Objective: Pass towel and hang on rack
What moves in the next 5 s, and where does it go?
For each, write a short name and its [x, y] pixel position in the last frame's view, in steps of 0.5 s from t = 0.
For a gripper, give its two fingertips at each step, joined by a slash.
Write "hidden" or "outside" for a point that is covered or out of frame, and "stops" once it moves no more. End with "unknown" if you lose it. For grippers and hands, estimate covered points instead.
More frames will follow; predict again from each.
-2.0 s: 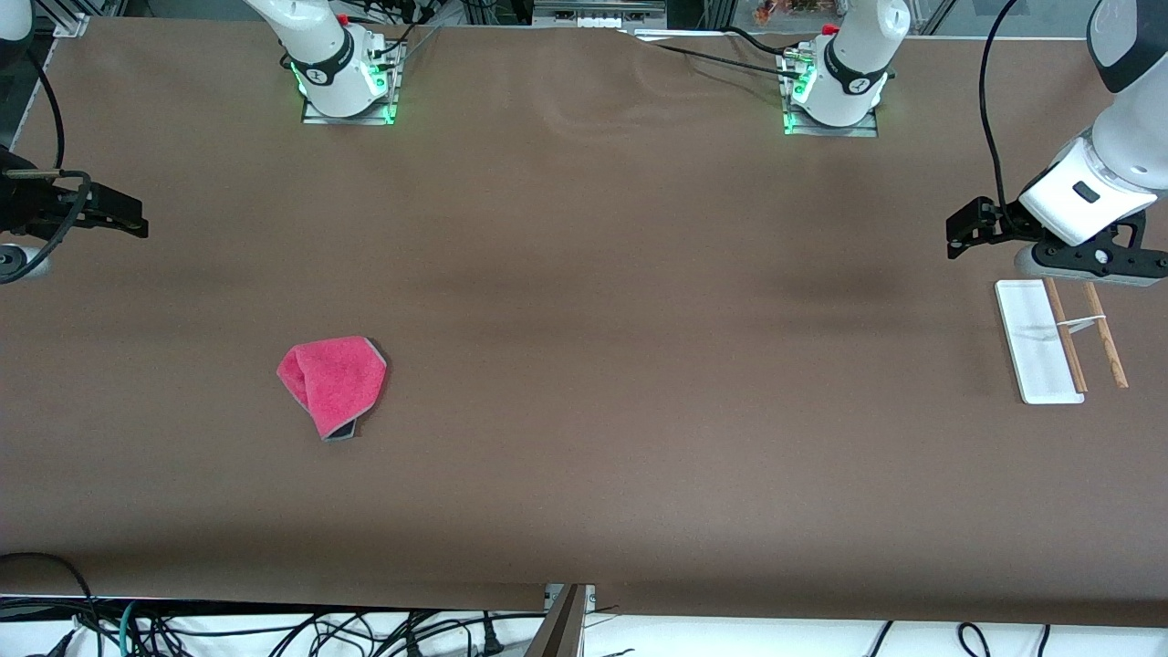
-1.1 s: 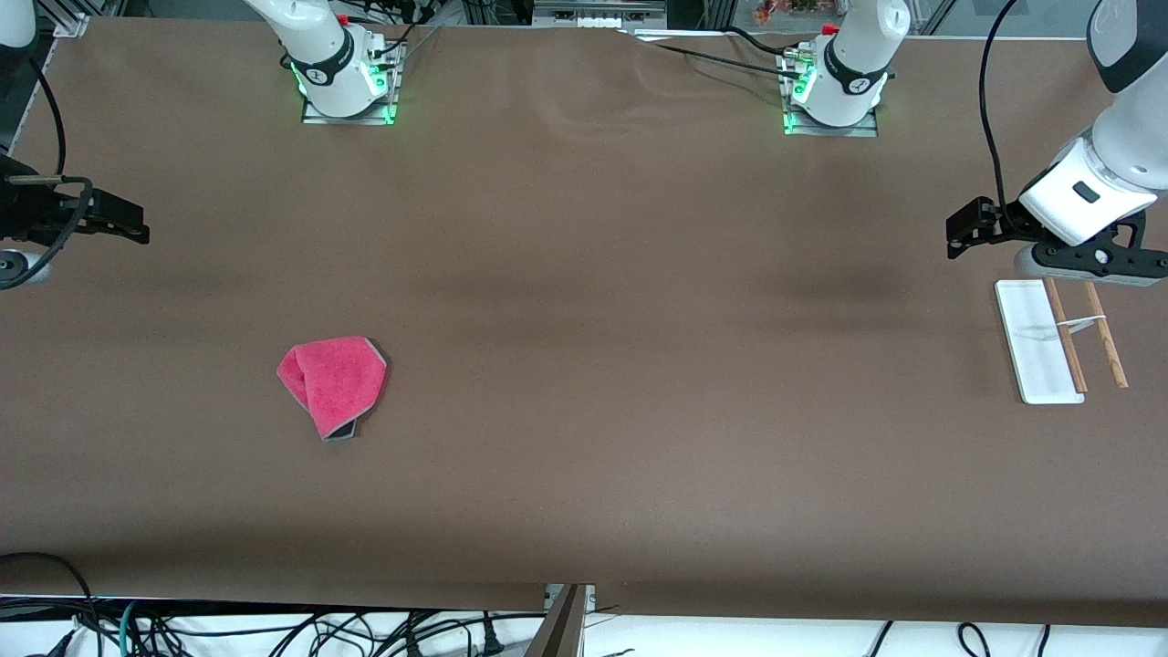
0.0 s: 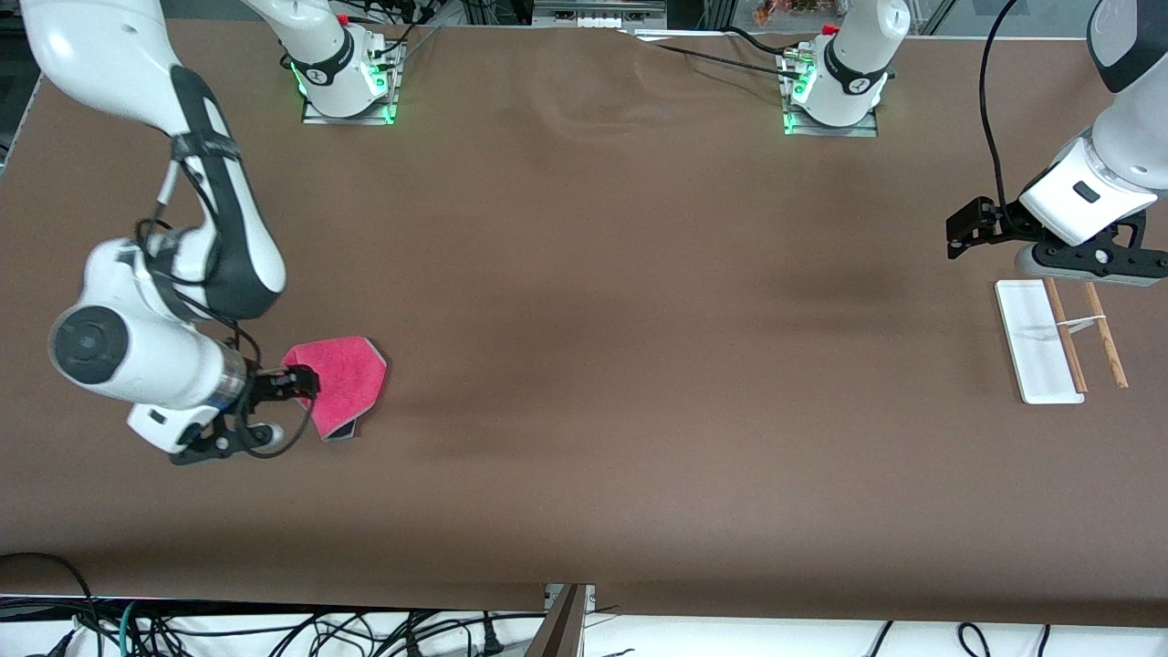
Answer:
pink towel: [334, 383] [334, 383] [334, 383] [334, 383] [334, 383] [354, 399] [443, 368] [532, 336] [578, 331] [595, 332] [596, 333]
robot's left gripper: [954, 249]/[1028, 255] [954, 249]/[1028, 255] [954, 249]/[1028, 255] [954, 249]/[1028, 255] [954, 249]/[1028, 255] [954, 249]/[1028, 255] [954, 249]/[1028, 255] [952, 248]/[1026, 255] [905, 248]/[965, 268] [819, 260]/[853, 293] [731, 294]/[737, 342]
robot's right gripper: [252, 406]/[310, 393] [299, 419]/[350, 406] [307, 419]/[355, 407] [320, 417]/[351, 409] [338, 412]/[339, 412] [352, 406]/[352, 405] [425, 369]/[426, 368] [524, 330]/[525, 329] [582, 314]/[583, 313] [609, 309]/[610, 309] [625, 308]/[626, 308]

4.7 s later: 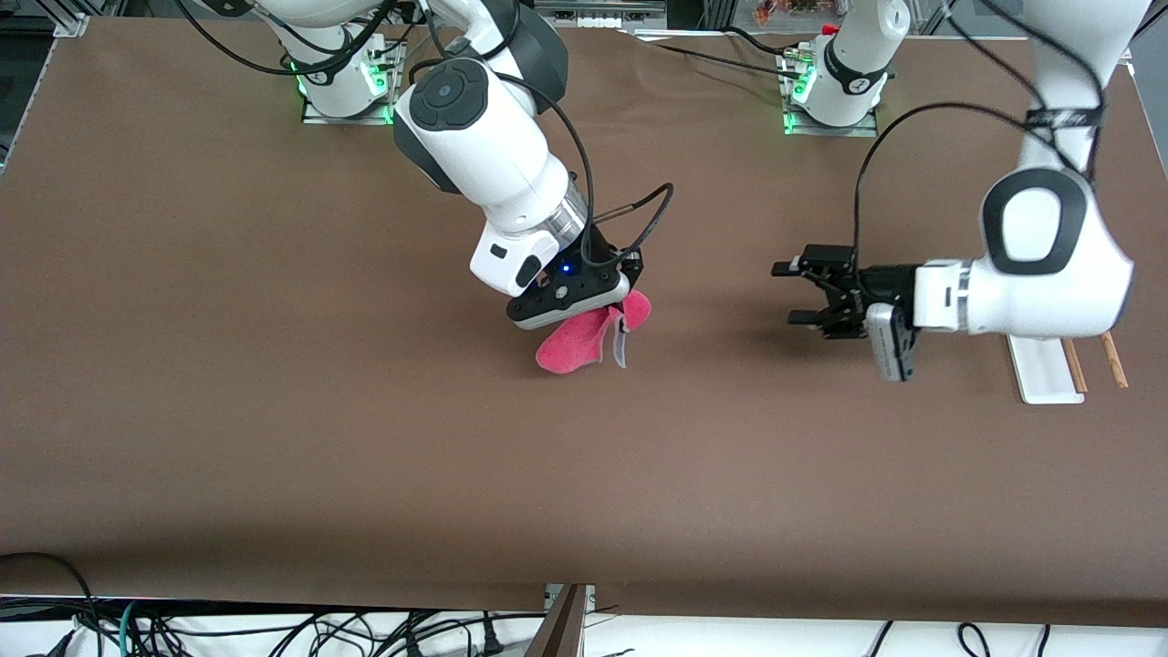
pink towel: [593, 334] [598, 332] [603, 330] [608, 328] [606, 327] [608, 327] [610, 327] [614, 327] [629, 320] [679, 325] [814, 324]
robot's left gripper: [771, 270]/[788, 311] [698, 302]/[701, 353] [666, 314]/[664, 364] [656, 291]/[647, 338] [644, 291]/[637, 325] [638, 298]/[635, 316] [640, 298]/[637, 308] [639, 299]/[638, 306] [642, 302]/[642, 304] [686, 308]/[686, 310] [843, 303]/[843, 305]
robot's right gripper: [617, 311]/[618, 311] [625, 309]/[626, 308] [625, 309]/[627, 309] [625, 309]/[627, 309] [625, 309]/[627, 309] [625, 309]/[627, 309] [625, 309]/[627, 309] [610, 316]/[631, 310] [585, 319]/[648, 300] [569, 330]/[633, 313] [502, 348]/[565, 332]

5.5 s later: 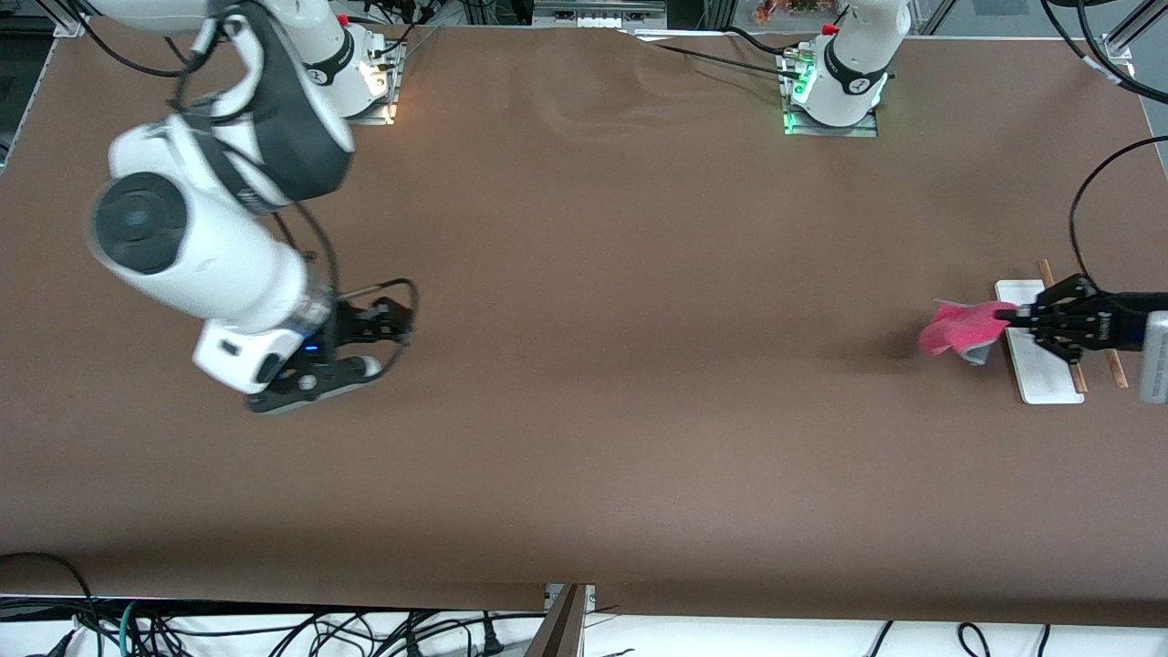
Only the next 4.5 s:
pink towel: [964, 330] [1036, 318] [1063, 314] [1079, 311] [1083, 316] [1075, 326] stops
robot's left gripper: [1000, 308]/[1000, 310] [1088, 293]/[1089, 295] [1152, 294]/[1153, 296] outside [1152, 304]/[1162, 316] [1166, 286]/outside outside [1157, 280]/outside [1007, 300]/[1079, 322] [971, 275]/[1049, 273]
robot's right gripper: [335, 361]/[400, 341] [159, 337]/[231, 315] [91, 296]/[170, 280] [66, 263]/[148, 250] [85, 242]/[163, 236] stops

